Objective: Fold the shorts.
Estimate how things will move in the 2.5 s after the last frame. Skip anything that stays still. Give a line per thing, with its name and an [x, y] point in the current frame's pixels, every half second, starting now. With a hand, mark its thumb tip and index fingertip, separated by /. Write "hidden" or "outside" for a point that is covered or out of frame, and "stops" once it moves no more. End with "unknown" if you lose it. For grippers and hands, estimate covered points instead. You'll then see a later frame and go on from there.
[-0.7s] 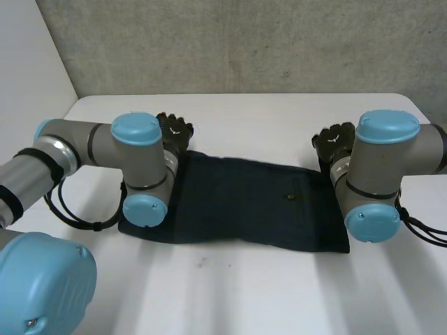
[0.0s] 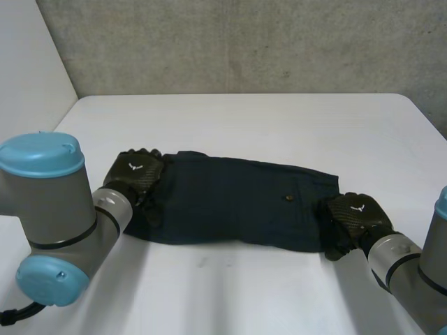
dark navy shorts: [236, 201] [236, 201] [236, 201] [236, 201] [257, 209] [248, 212]
left black-gloved robot hand: [155, 225]/[168, 160] [155, 226]/[169, 158] [154, 225]/[167, 157] [152, 223]/[165, 156] [149, 217]/[162, 152] [143, 207]/[154, 140]
right black-gloved robot hand: [330, 257]/[321, 206] [351, 244]/[342, 199] [343, 250]/[333, 203] [335, 255]/[324, 207] [366, 234]/[360, 195] [245, 213]/[234, 185]

